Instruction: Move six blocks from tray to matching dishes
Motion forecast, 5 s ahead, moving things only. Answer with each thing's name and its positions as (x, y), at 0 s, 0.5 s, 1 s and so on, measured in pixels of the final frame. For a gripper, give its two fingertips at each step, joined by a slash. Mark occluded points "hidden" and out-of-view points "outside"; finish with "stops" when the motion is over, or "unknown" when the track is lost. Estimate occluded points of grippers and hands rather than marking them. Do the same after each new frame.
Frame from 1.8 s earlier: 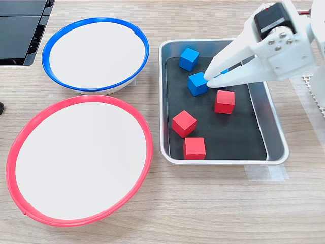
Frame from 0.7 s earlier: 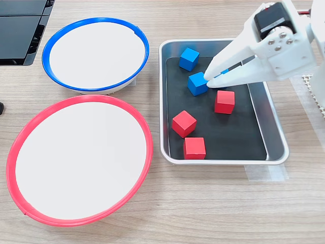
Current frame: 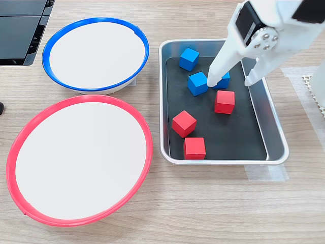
red block: (224, 102) (224, 98) (202, 105) (147, 129) (92, 153) stops
red block: (184, 124) (184, 124) (184, 124) (184, 124) (184, 124) (184, 124) (189, 108) (92, 151) (69, 165) stops
gripper: (240, 85)/(218, 85) (233, 101)/(223, 102) (195, 95)/(194, 95) (95, 163)/(68, 171) (200, 83)/(197, 86) (191, 108)/(178, 123) (192, 113)/(191, 115) (82, 146)/(78, 147) (157, 118)/(156, 118) (229, 129)/(202, 129) (204, 145)/(179, 145)

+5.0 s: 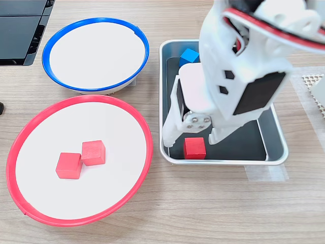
red block: (194, 148) (171, 119) (119, 146) (90, 172) stops
blue block: hidden (220, 78) (220, 78) (220, 78) (220, 78) (220, 78) (224, 77) (174, 60) (101, 45) (88, 65) (88, 65)
blue block: hidden (199, 84) (199, 84) (199, 84) (199, 84) (199, 84) (196, 86) (194, 87) (194, 87) (195, 86) (195, 77)
gripper: (204, 145)/(179, 145) (209, 133)/(207, 134) (115, 153)/(93, 158) (210, 59)/(210, 60) (244, 54)/(228, 57) (232, 60)/(214, 62) (229, 75)/(212, 78) (213, 49)/(212, 49) (112, 55)/(101, 53) (183, 36)/(182, 36) (203, 77)/(188, 87)

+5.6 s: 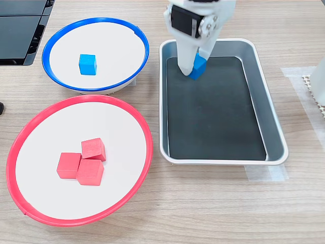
blue block: (196, 67) (159, 66) (123, 66) (102, 66) stops
blue block: hidden hidden hidden (189, 59) (196, 62) (185, 65) (147, 69) (108, 73) (92, 75) stops
gripper: (198, 65)/(197, 66) (127, 63)/(115, 63) (196, 35)/(196, 35) (211, 60)/(188, 56) (204, 64)/(191, 62) (202, 59)/(201, 59) (105, 61)/(99, 60) (105, 24)/(104, 24) (217, 79)/(217, 79) (217, 70)/(216, 70) (217, 70)/(216, 70)

